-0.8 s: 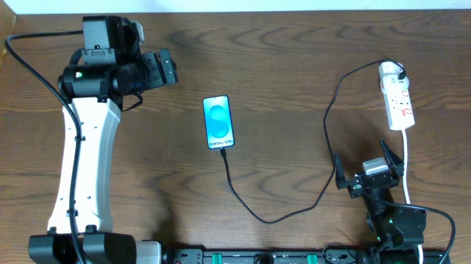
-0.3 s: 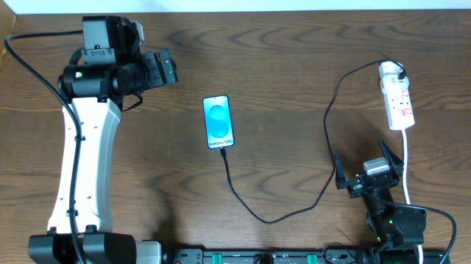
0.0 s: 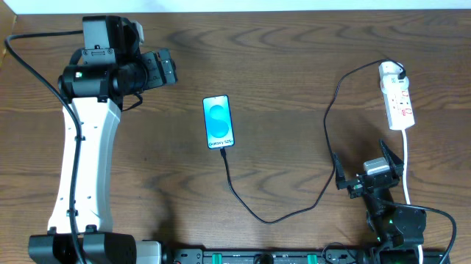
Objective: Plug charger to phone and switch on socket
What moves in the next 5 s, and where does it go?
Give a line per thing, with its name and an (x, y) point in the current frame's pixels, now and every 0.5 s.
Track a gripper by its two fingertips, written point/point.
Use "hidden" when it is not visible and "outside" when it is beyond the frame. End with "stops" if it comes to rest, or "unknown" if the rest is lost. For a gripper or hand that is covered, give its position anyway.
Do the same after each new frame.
robot's left gripper: (138, 73)/(175, 64) (128, 76)/(167, 67) (121, 94)/(163, 90) (131, 139)/(171, 138) (139, 148)/(178, 150) stops

